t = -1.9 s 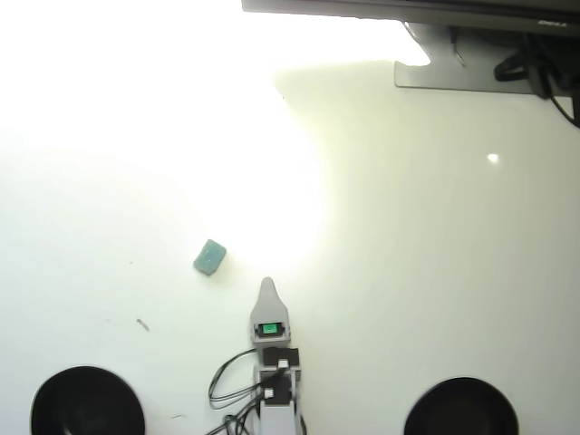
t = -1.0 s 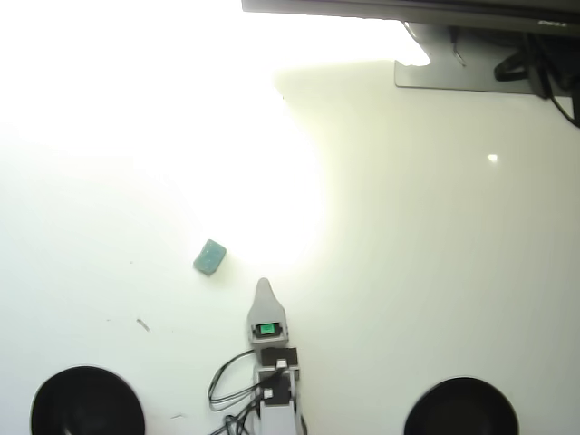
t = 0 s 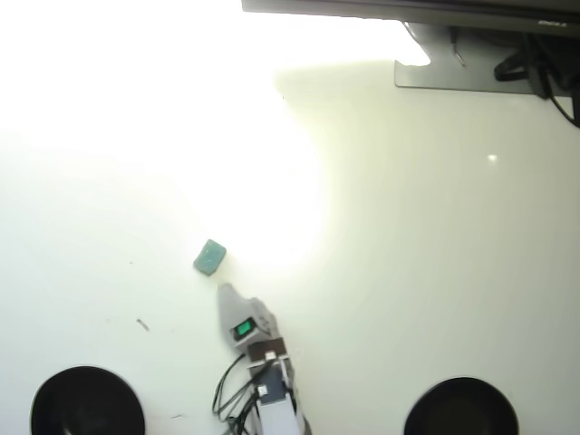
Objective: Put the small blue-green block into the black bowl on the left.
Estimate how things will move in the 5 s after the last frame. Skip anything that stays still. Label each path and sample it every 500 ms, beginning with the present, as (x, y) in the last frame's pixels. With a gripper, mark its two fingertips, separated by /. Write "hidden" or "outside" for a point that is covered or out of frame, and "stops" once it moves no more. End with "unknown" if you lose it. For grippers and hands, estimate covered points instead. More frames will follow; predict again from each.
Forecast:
small blue-green block: (209, 257) (209, 257) (209, 257) (209, 254) (207, 248) (251, 255) (257, 259) (260, 262) (260, 262) (260, 259) (247, 261)
gripper: (236, 276)/(251, 301) (191, 272)/(216, 293) (186, 264)/(210, 287) (192, 260)/(215, 284) (186, 248)/(207, 270) (208, 270)/(208, 270) (189, 248)/(211, 271) (197, 273)/(227, 288) (230, 262)/(261, 271) (245, 248)/(275, 258) (257, 254)/(274, 260)

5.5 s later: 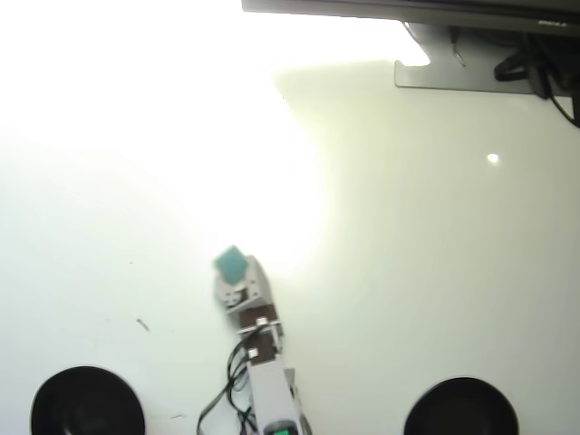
small blue-green block: (231, 265) (158, 306) (105, 367) (92, 423) (97, 426) (101, 429) (99, 430) (92, 431) (87, 431) stops
gripper: (228, 265)/(246, 268) (149, 283)/(166, 279) (96, 359)/(110, 346) outside/(99, 419) (108, 433)/(116, 417) (103, 432)/(114, 412) (84, 432)/(98, 409) (77, 352)/(98, 341) (128, 286)/(147, 290) (212, 260)/(222, 276) (261, 261)/(264, 281)

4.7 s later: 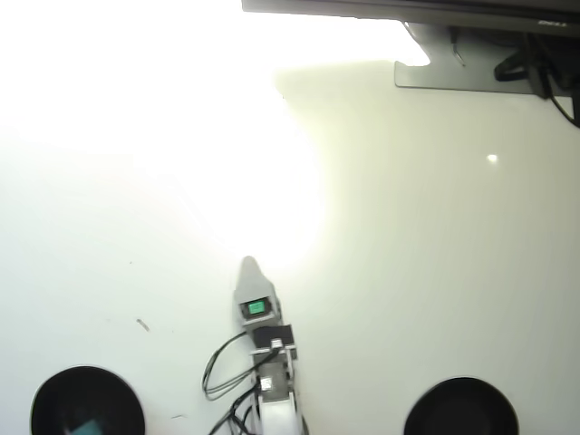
gripper: (247, 259)/(252, 277) (266, 261)/(268, 280) (276, 272)/(275, 295) (278, 272)/(273, 298) (278, 276)/(273, 304) stops

